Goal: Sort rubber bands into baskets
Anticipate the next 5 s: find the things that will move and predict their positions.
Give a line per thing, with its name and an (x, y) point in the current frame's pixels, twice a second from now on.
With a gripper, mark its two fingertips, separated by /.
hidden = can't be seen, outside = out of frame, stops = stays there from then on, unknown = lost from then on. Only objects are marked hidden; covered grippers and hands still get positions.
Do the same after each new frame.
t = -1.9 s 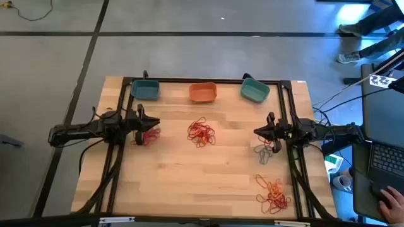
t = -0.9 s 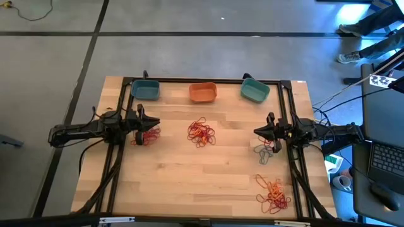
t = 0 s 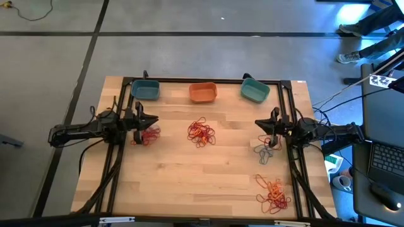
robot's left gripper: (158, 118)/(158, 119) (156, 113)/(157, 115) (157, 110)/(157, 112) (157, 110)/(157, 112) (159, 111)/(159, 113) (163, 112)/(164, 113) (168, 114)/(168, 116) (172, 116)/(172, 118) (176, 119)/(176, 121) stops
robot's right gripper: (255, 122)/(255, 121) (258, 114)/(259, 114) (255, 110)/(255, 109) (233, 107)/(234, 107) (220, 112)/(220, 111) (214, 127)/(214, 125) (212, 130)/(213, 126) (213, 130)/(214, 126) (213, 125)/(214, 125) (215, 122)/(215, 122) (212, 127)/(213, 124)

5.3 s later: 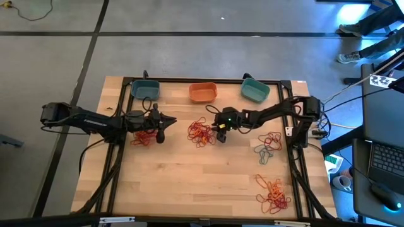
red rubber band: (208, 131) (209, 130) (210, 129) (214, 123) (223, 112) (234, 101) (234, 103) (234, 104) stops
red rubber band: (209, 136) (209, 135) (209, 134) (211, 132) (213, 129) (221, 123) stops
red rubber band: (206, 133) (207, 133) (207, 132) (208, 131) (211, 128) (217, 124) stops
robot's right gripper: (211, 129)/(212, 125) (211, 126)/(211, 126) (213, 121)/(213, 121) (219, 112)/(219, 112) (233, 94)/(233, 94) (248, 75)/(248, 74) (258, 60)/(258, 60) (251, 82)/(251, 82) (240, 105)/(243, 100) (237, 107)/(241, 103) (238, 107)/(240, 104)

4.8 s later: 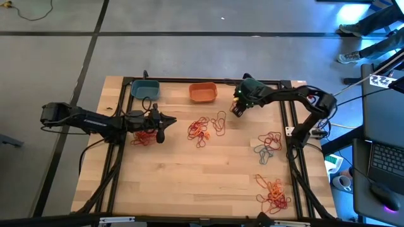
red rubber band: (235, 106) (235, 106) (234, 106) (240, 99) (247, 93) (248, 92) hidden hidden (251, 92) stops
robot's right gripper: (238, 106)/(241, 103) (239, 106)/(239, 105) (240, 101)/(240, 101) (248, 88)/(248, 87) (256, 80)/(256, 80) (253, 86)/(257, 83) (237, 99)/(241, 94) (225, 111)/(228, 105) (223, 114)/(226, 109) (225, 113)/(226, 111) (229, 106)/(229, 106)

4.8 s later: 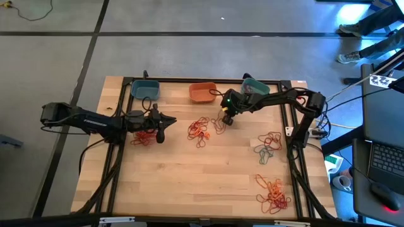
red rubber band: (221, 122) (223, 114) (234, 96) (243, 93) (249, 92) (252, 93) hidden hidden (254, 93) stops
robot's right gripper: (227, 110)/(227, 110) (231, 101)/(231, 101) (242, 91)/(242, 91) (256, 80)/(256, 79) (258, 79)/(258, 78) (262, 84)/(262, 84) (254, 91)/(258, 88) (234, 107)/(236, 102) (225, 122)/(226, 116) (223, 125)/(224, 120) (223, 123)/(224, 120)

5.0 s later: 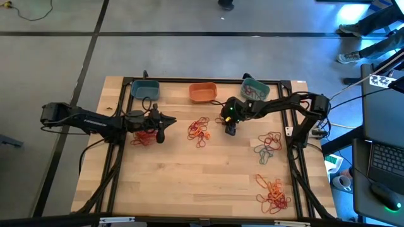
red rubber band: (222, 119) (224, 116) (227, 113) (235, 102) (245, 94) (248, 93) stops
robot's right gripper: (223, 123)/(224, 120) (224, 122)/(224, 121) (227, 116)/(227, 115) (236, 102)/(236, 102) (251, 88)/(251, 88) (253, 87)/(255, 86) (253, 99)/(257, 94) (259, 123)/(262, 119) (260, 135)/(262, 130) (261, 137)/(262, 134) (261, 138)/(261, 136)

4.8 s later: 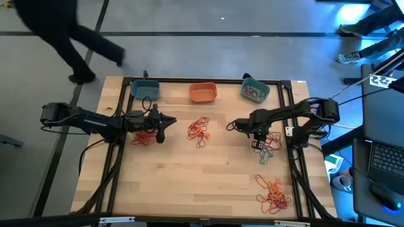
red rubber band: (269, 139) hidden hidden hidden hidden hidden (251, 92) stops
robot's right gripper: (261, 138)/(262, 135) (261, 136)/(261, 135) (255, 121)/(255, 121) (259, 98)/(260, 98) (261, 83)/(261, 83) (261, 86)/(261, 86) (256, 96)/(260, 91) (259, 119)/(263, 114) (260, 125)/(263, 120) (262, 132)/(265, 127) (263, 134)/(266, 129)

